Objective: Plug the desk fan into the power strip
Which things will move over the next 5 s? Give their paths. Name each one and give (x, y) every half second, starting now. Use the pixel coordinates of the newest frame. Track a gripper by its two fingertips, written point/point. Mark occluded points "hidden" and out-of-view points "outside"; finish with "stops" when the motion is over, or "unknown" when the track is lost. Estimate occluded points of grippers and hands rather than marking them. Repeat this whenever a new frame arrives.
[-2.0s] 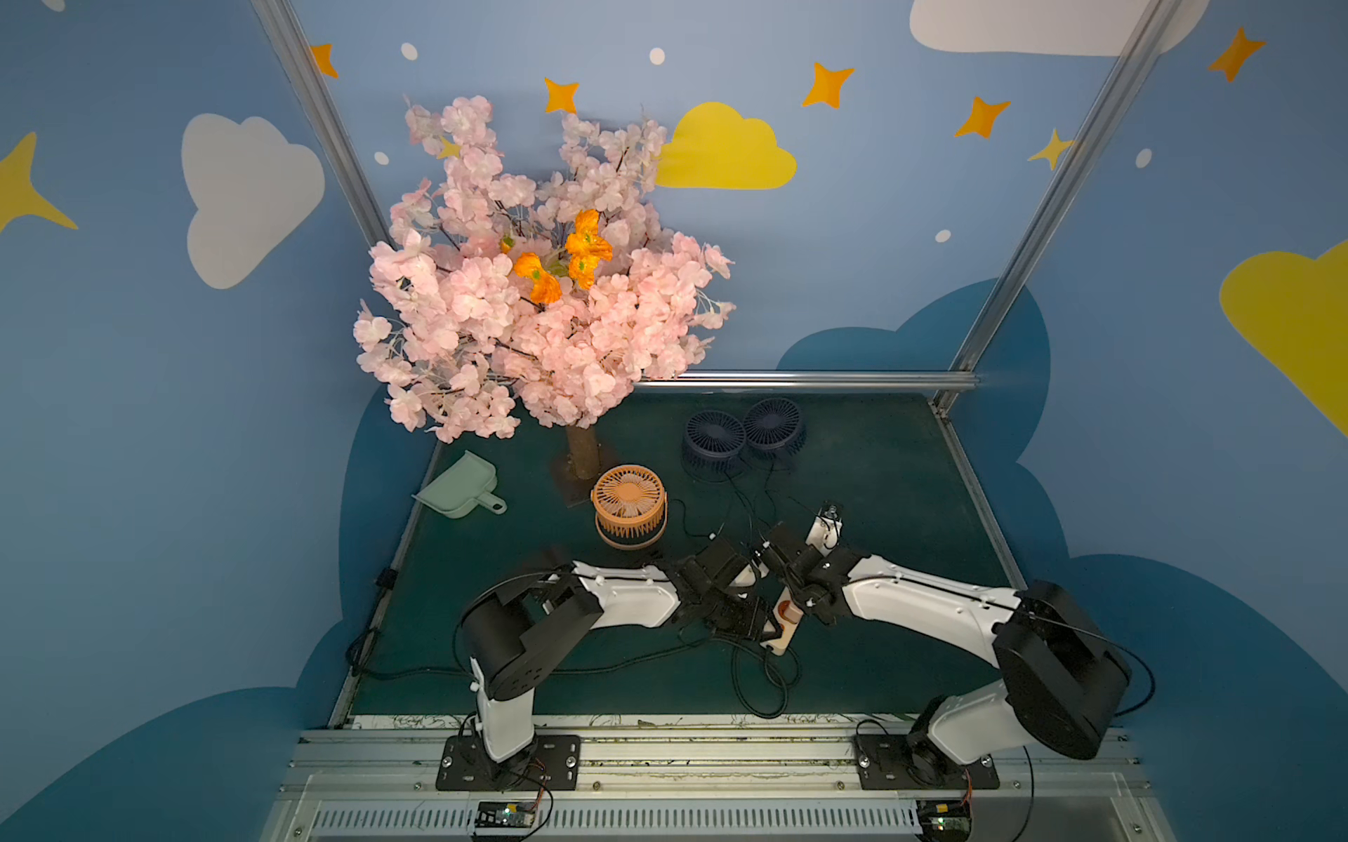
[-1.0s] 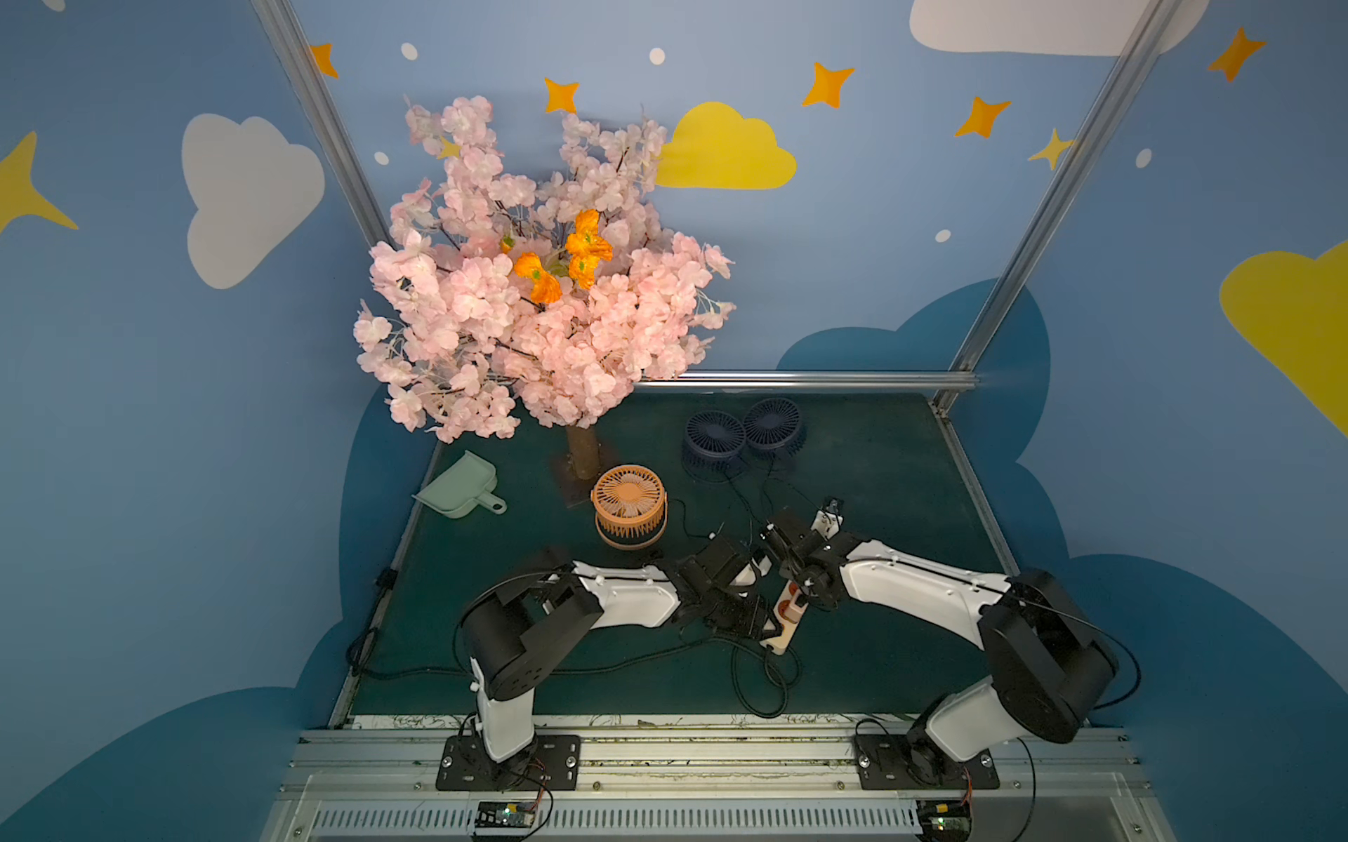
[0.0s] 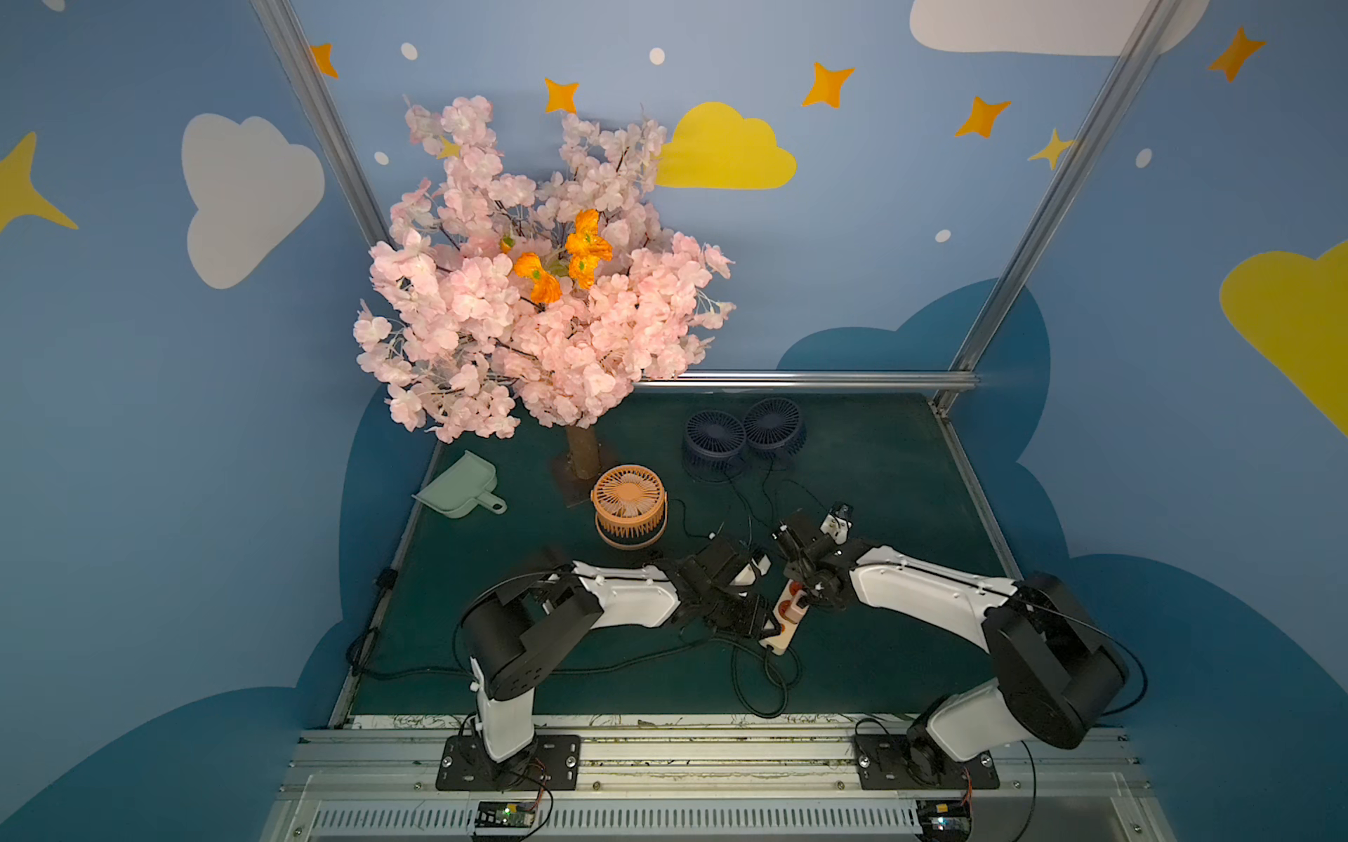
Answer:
cream power strip with red sockets: (800, 596) (812, 605) (824, 614) (836, 623) (838, 625) (838, 625) (838, 625) (800, 615) (754, 589) stops
left gripper: (781, 625)/(771, 640) (787, 621)/(774, 639) (793, 617)/(778, 637) (798, 613)/(781, 636) (802, 613)/(784, 638) (848, 623)/(834, 648) (836, 613)/(849, 636) (794, 604)/(802, 627) (748, 583)/(758, 606) (754, 586)/(753, 609) (760, 589)/(748, 612)
right gripper: (796, 573)/(813, 592) (815, 577)/(833, 596) (834, 581)/(854, 601) (853, 585)/(874, 606) (857, 575)/(880, 596) (889, 578)/(902, 606) (891, 579)/(904, 610) (870, 579)/(885, 606) (853, 583)/(870, 610) (830, 597)/(844, 623) (806, 612)/(819, 635)

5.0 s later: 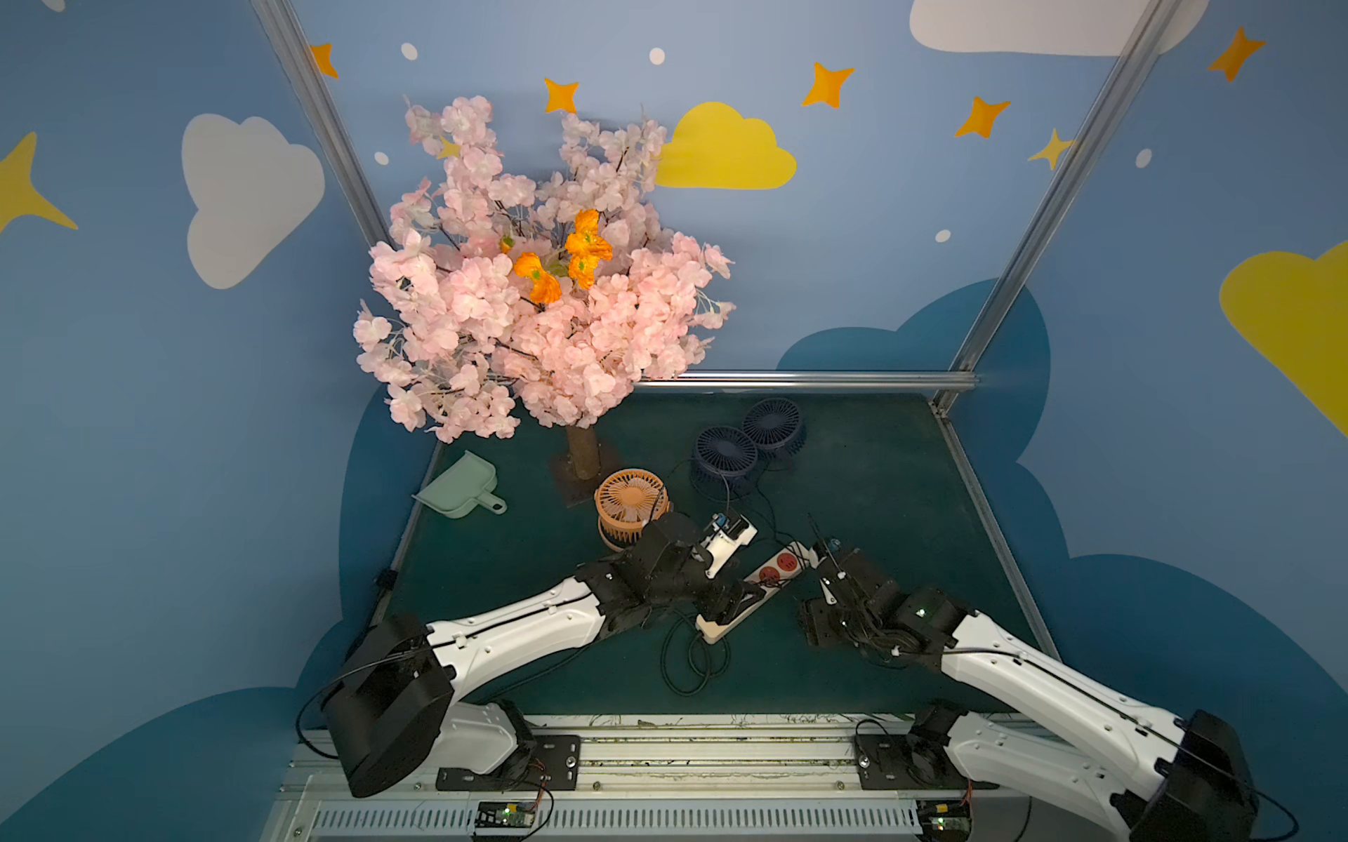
pink USB adapter: hidden (828, 615) (827, 618) (805, 608) (793, 603) (782, 596) (783, 590) (781, 587) hidden hidden hidden
left gripper: (760, 589)/(748, 613) (767, 599)/(756, 620) (791, 612)/(783, 628) (788, 603)/(781, 622) (788, 591)/(783, 612) (790, 573)/(783, 593) (798, 557)/(790, 576) (797, 555)/(788, 571) (791, 550)/(783, 568) (786, 547)/(779, 566) (763, 549)/(754, 571)
right gripper: (805, 613)/(817, 636) (809, 595)/(820, 618) (798, 573)/(806, 595) (797, 559)/(799, 578) (801, 555)/(803, 574) (801, 566)/(805, 586) (795, 593)/(804, 614) (783, 588)/(794, 609) (776, 578)/(787, 599) stops

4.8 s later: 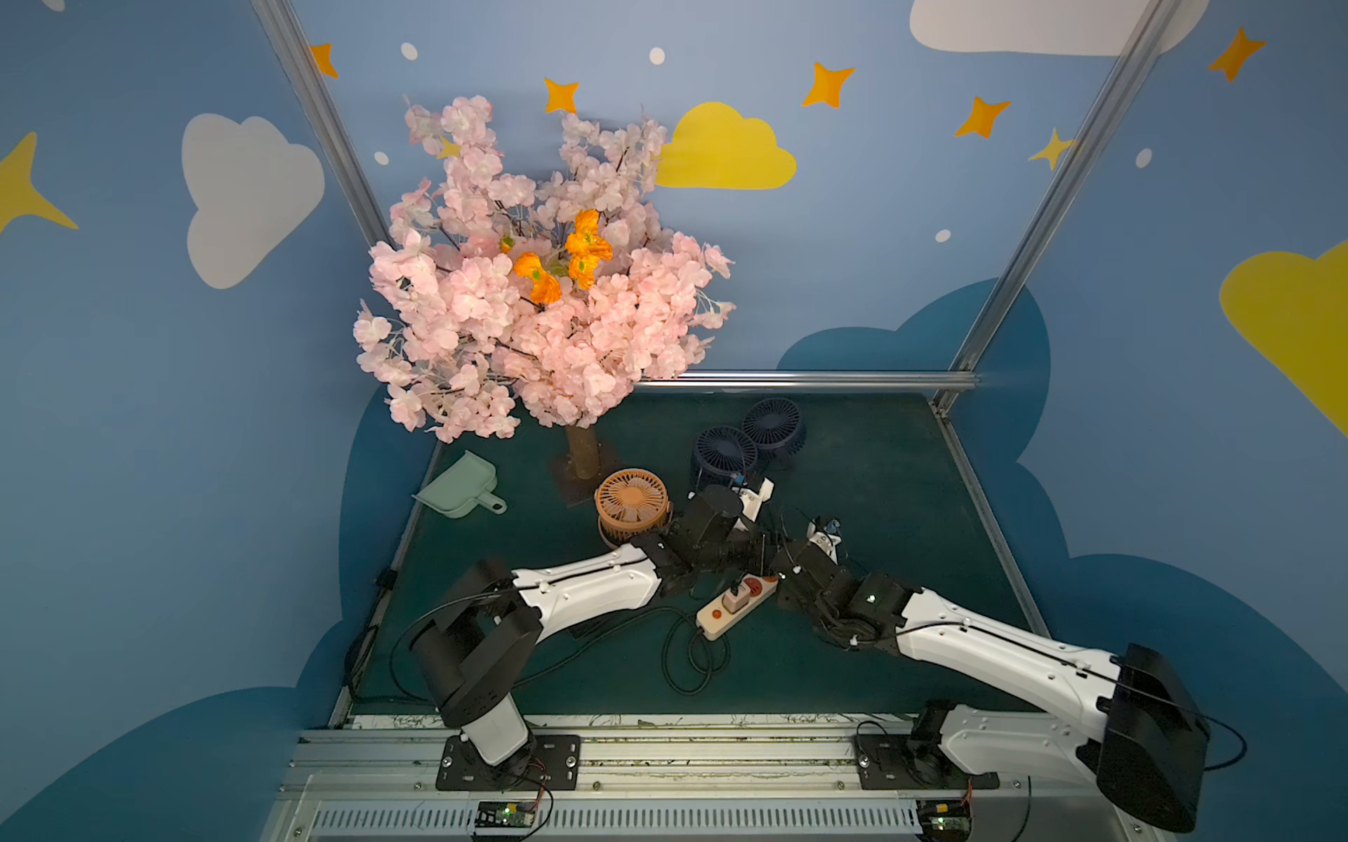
left gripper: (781, 545)/(775, 564) (736, 554)/(722, 582) (706, 593)/(695, 619) (691, 614)/(682, 636) (689, 617)/(680, 638) (689, 617)/(680, 638) (689, 617)/(680, 638) (693, 620)/(683, 641) (693, 619)/(682, 640) (689, 615)/(678, 638) (689, 606)/(678, 632)
right gripper: (775, 573)/(788, 594) (768, 564)/(782, 585) (762, 564)/(778, 585) (759, 562)/(776, 584) (756, 562)/(773, 583) (754, 562)/(771, 583) (752, 562)/(769, 583) (746, 569)/(763, 590) (745, 574)/(763, 594) (748, 577)/(769, 598) (791, 576)/(805, 598)

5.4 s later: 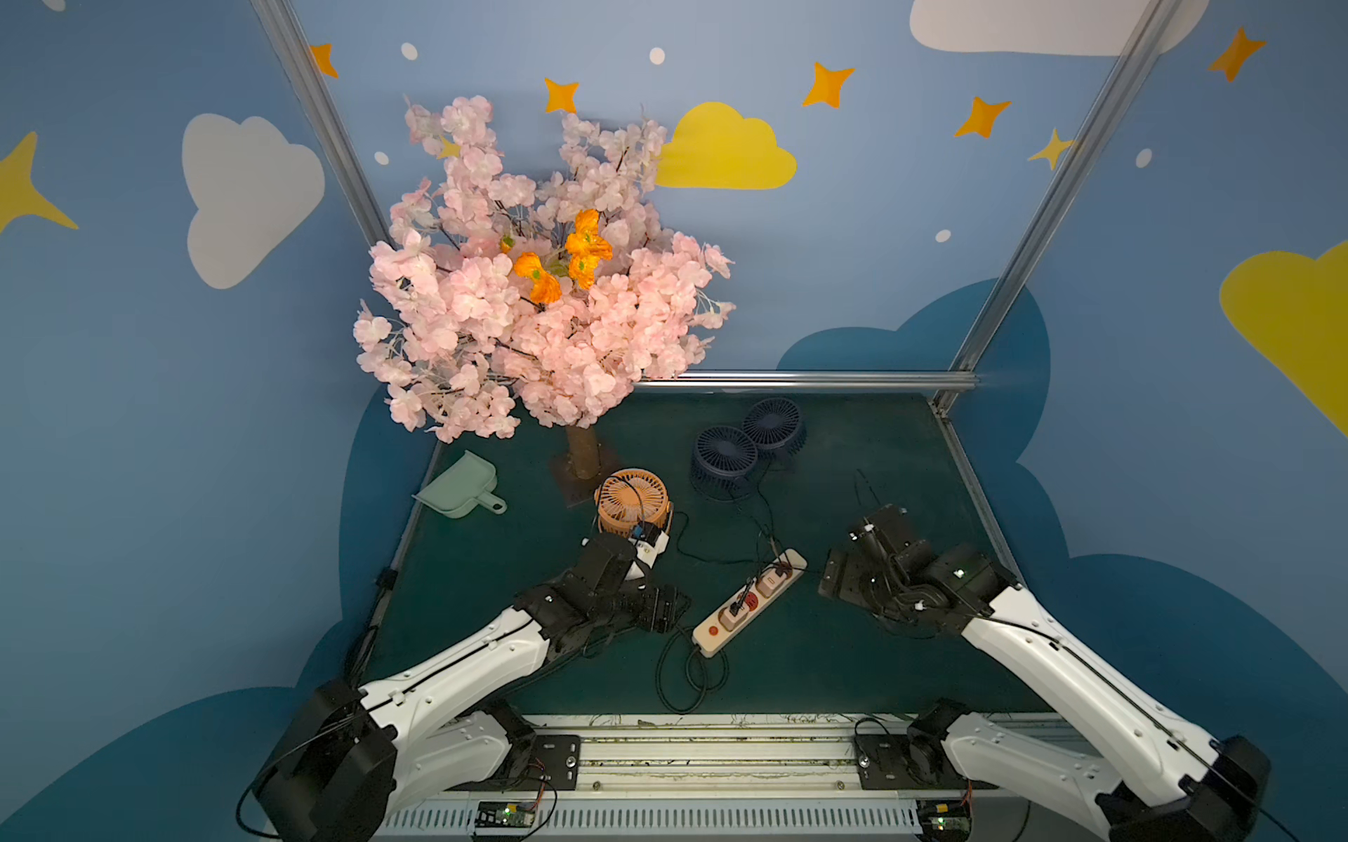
teal USB adapter: hidden (880, 604) (868, 616) (848, 629) (837, 634) (821, 617) (804, 602) (794, 603) (772, 601) (769, 593) (781, 580)
left gripper: (689, 600)/(678, 627) (691, 600)/(681, 627) (690, 600)/(680, 627) (690, 601)/(679, 628) (689, 600)/(679, 628) (760, 608)/(746, 631) (797, 604)/(788, 621) (799, 594)/(791, 609) (777, 583)/(770, 595) (752, 579)/(745, 595) (726, 580)/(720, 605)
right gripper: (823, 575)/(832, 598) (851, 545)/(854, 567) (842, 560)/(843, 580) (831, 587)/(840, 602) (826, 594)/(841, 606) (826, 573)/(832, 593) (812, 560)/(816, 576) (804, 558)/(808, 573) (781, 573)/(787, 585) (777, 576)/(782, 588) (786, 568)/(790, 581)

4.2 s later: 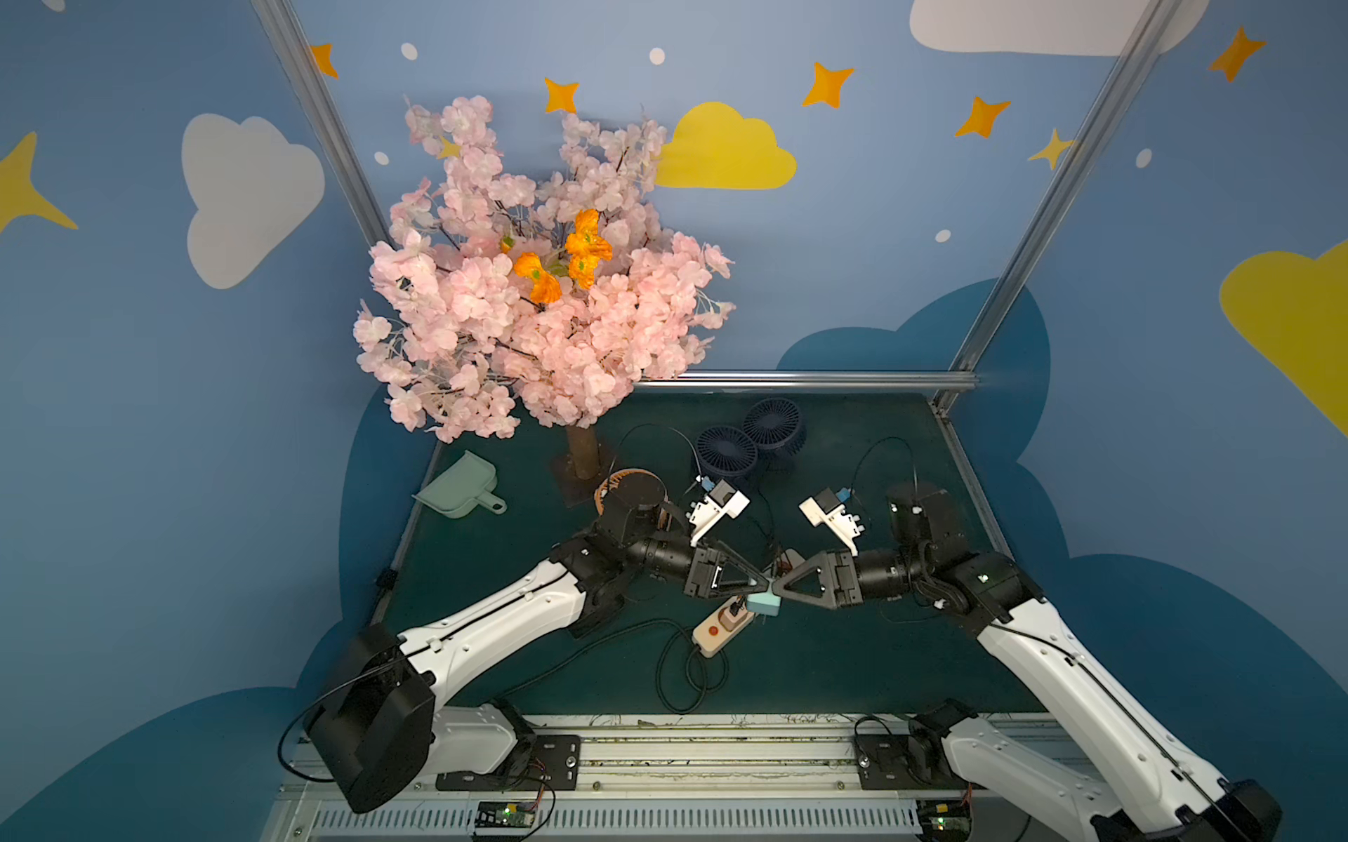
teal USB adapter: (762, 600) (774, 588) (785, 576) (800, 568) hidden hidden hidden hidden hidden hidden hidden
left gripper: (767, 579)/(760, 589) (742, 580)/(735, 599) (716, 580)/(710, 609) (708, 598)/(698, 627) (713, 616)/(703, 639) (716, 627)/(706, 646) (718, 628)/(708, 647) (754, 641)/(744, 660) (799, 621)/(789, 642) (803, 603)/(800, 627) (802, 599)/(799, 625)
right gripper: (771, 581)/(777, 592) (781, 573)/(785, 585) (790, 565)/(793, 579) (803, 561)/(806, 576) (789, 565)/(798, 583) (778, 571)/(791, 590) (775, 570)/(788, 589) (802, 556)/(812, 576) (813, 553)/(823, 577) stops

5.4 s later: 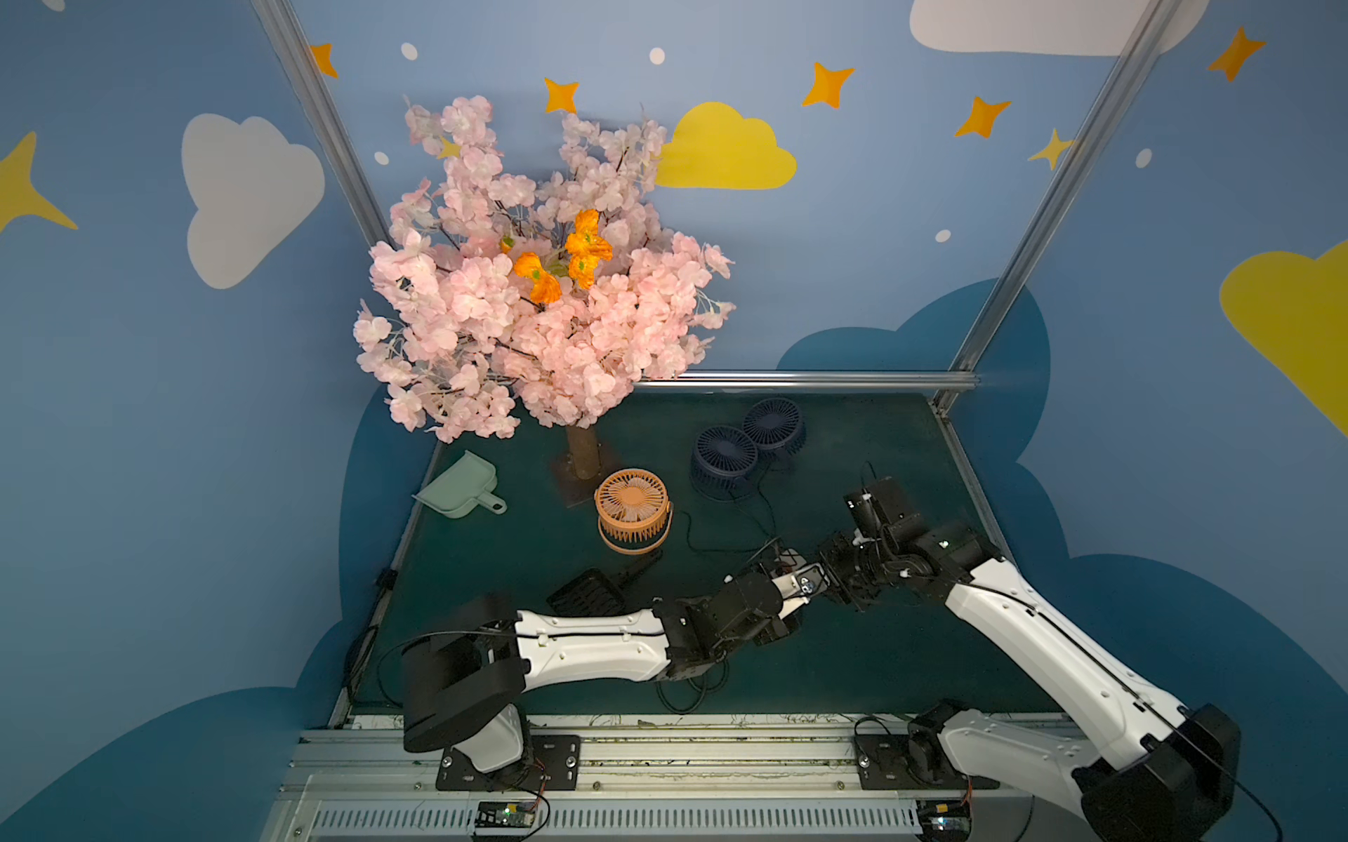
left gripper: (802, 598)/(798, 625) (798, 599)/(792, 627) (797, 599)/(791, 627) (798, 598)/(792, 627) (778, 581)/(781, 601) (767, 569)/(778, 581) (769, 575)/(781, 588) (768, 583)/(773, 598) (749, 610)/(732, 633) (719, 627)/(707, 646) (715, 625)/(704, 644)
right gripper: (809, 560)/(819, 585) (807, 561)/(818, 587) (807, 562)/(817, 588) (807, 562)/(817, 589) (800, 552)/(813, 586) (793, 547)/(806, 579) (785, 556)/(798, 580) stops

